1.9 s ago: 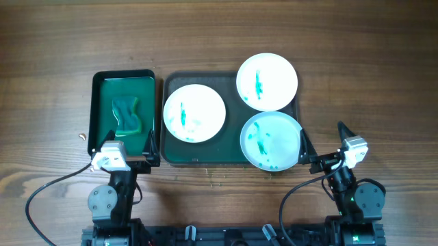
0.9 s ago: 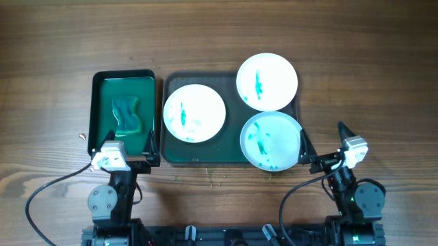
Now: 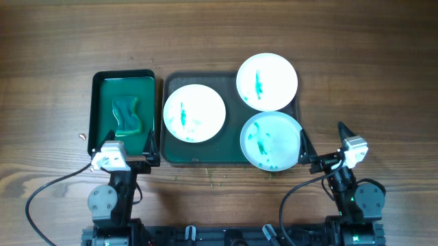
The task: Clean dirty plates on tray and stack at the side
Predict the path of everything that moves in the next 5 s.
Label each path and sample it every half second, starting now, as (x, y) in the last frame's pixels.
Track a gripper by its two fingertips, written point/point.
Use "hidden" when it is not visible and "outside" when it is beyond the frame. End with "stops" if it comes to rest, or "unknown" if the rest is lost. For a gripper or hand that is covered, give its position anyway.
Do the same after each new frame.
robot's left gripper: (114, 131)/(150, 130) (114, 131)/(150, 130) (114, 131)/(150, 130) (114, 131)/(150, 130) (114, 131)/(150, 130) (114, 131)/(150, 130) (117, 130)/(152, 130) (104, 115)/(142, 109) (117, 98)/(151, 88) (91, 112)/(127, 96) (93, 118)/(125, 104)
robot's right gripper: (303, 130)/(338, 123) (303, 130)/(338, 123) (303, 130)/(338, 123) (303, 130)/(338, 123) (303, 130)/(338, 123) (303, 130)/(338, 123) (301, 131)/(335, 123) (299, 105)/(332, 99) (269, 86)/(289, 85) (225, 100)/(234, 102) (223, 112)/(224, 112)

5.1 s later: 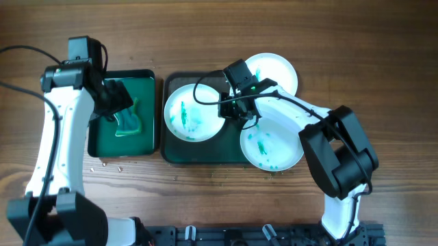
green sponge: (127, 116) (127, 116) (127, 116) (127, 118) (133, 119) (136, 110) (135, 114) (134, 117) (134, 121) (134, 122) (127, 117)
robot's left gripper: (95, 117)/(124, 104) (126, 115)/(142, 111) (127, 114)/(139, 111) (127, 112)/(134, 111) (131, 113)/(131, 113) (131, 102)/(131, 102) (122, 114)/(138, 110) (132, 114)/(141, 113) (123, 106)/(137, 102) (127, 122)/(140, 119) (129, 114)/(129, 114)

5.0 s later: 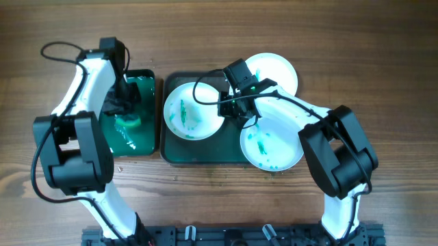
green sponge: (127, 117) (151, 101) (191, 114) (197, 119) (197, 118) (183, 119) (203, 110) (200, 109) (188, 104) (147, 90) (117, 88)
white plate with green smears: (194, 111) (194, 111) (194, 111) (194, 111) (194, 111) (193, 111) (199, 107) (198, 107) (198, 109) (201, 108) (207, 97)
robot's left gripper: (129, 114)/(129, 114) (153, 98)/(154, 98) (190, 110)/(190, 110) (188, 119)/(189, 119) (208, 113)/(208, 113) (183, 117)/(183, 117) (196, 106)/(196, 106) (223, 112)/(223, 112) (182, 106)/(183, 106) (133, 80)/(134, 80) (116, 83)/(116, 83)
robot's right gripper: (223, 110)/(223, 110) (223, 110)/(223, 110) (223, 110)/(223, 110) (222, 111)/(222, 111) (223, 110)/(223, 110) (223, 111)/(223, 111) (226, 108)/(226, 108) (225, 109)/(225, 109) (225, 108)/(225, 108) (231, 111)/(231, 111) (237, 97)/(237, 97)

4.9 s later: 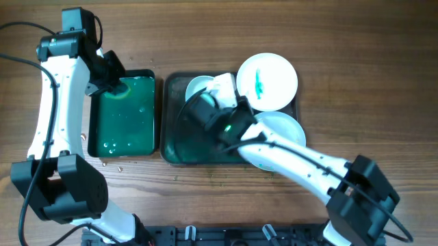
green sponge: (117, 88) (117, 89) (139, 90) (162, 90) (165, 90) (166, 91) (166, 92) (166, 92) (168, 95) (181, 110) (185, 118)
white plate with green smears: (207, 98) (207, 92) (243, 80) (293, 80) (328, 103) (335, 108) stops
pale blue plate with green smears: (272, 141) (272, 141) (272, 141) (272, 141) (272, 141) (272, 141) (273, 141) (256, 131) (206, 114) (202, 114) (200, 115)
robot's left gripper: (116, 83)/(116, 83) (116, 84)/(116, 83) (127, 83)/(127, 83) (165, 83)/(165, 82) (165, 82)/(165, 82) (165, 83)/(165, 83) (165, 84)/(165, 84) (165, 84)/(165, 84) (165, 85)/(165, 84) (188, 101)/(188, 101) (191, 117)/(191, 117)
robot's right gripper: (237, 99)/(238, 99) (227, 87)/(227, 87) (222, 89)/(223, 89) (358, 90)/(358, 90) (360, 125)/(361, 126) (314, 122)/(324, 128) (301, 132)/(308, 133) (284, 140)/(284, 140) (235, 120)/(235, 120) (230, 118)/(230, 118) (229, 118)/(230, 118)

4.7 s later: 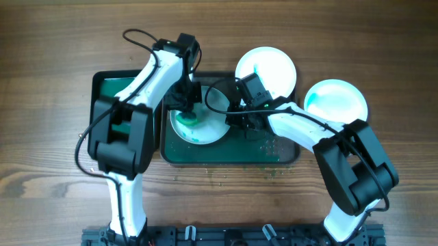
green sponge: (186, 116) (185, 118) (184, 121) (199, 117) (209, 113) (196, 117) (183, 122) (190, 117) (183, 112) (173, 106) (163, 100)
pale blue plate with green smears: (201, 115) (200, 115) (199, 115) (200, 114) (201, 113) (200, 114) (198, 115) (200, 112) (201, 111) (215, 101) (230, 91)
robot's left gripper: (189, 112)/(189, 112) (211, 130)/(211, 130) (187, 117)/(187, 117) (222, 128)/(222, 128) (186, 107)/(187, 106) (219, 133)/(219, 133) (179, 117)/(179, 117) (214, 127)/(214, 127) (182, 107)/(182, 107) (159, 91)/(159, 91) (159, 91)/(160, 91)
robot's right gripper: (230, 118)/(230, 118) (230, 118)/(230, 118) (229, 118)/(229, 118) (229, 119)/(229, 119) (228, 117)/(228, 117) (227, 119)/(228, 119) (228, 118)/(228, 118) (228, 118)/(228, 118) (229, 117)/(229, 117) (248, 111)/(249, 111) (253, 94)/(253, 93)

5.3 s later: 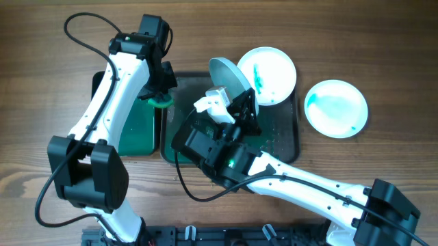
green sponge: (161, 99) (162, 99) (162, 99) (162, 99) (162, 98) (162, 98) (162, 98) (181, 102) (197, 115) (204, 116) (208, 120)
pale blue plate with green smears: (233, 88) (212, 115) (331, 99) (334, 104) stops
white plate with green smears: (266, 76) (266, 76) (266, 76) (266, 76) (266, 76) (266, 76) (254, 89) (230, 102) (214, 110) stops
robot's left gripper: (159, 91)/(160, 91) (161, 92)/(161, 91) (161, 92)/(161, 92) (161, 92)/(161, 92) (161, 91)/(162, 90) (162, 90)/(162, 90) (162, 90)/(162, 90) (178, 93)/(178, 93) (197, 110)/(197, 110) (220, 117)/(220, 117) (191, 113)/(191, 113)
robot's right gripper: (251, 90)/(252, 90) (243, 107)/(243, 107) (361, 115)/(362, 116) (352, 119)/(363, 128) (292, 76)/(306, 80) (291, 73)/(296, 74) (283, 89)/(284, 89) (244, 114)/(244, 114) stops

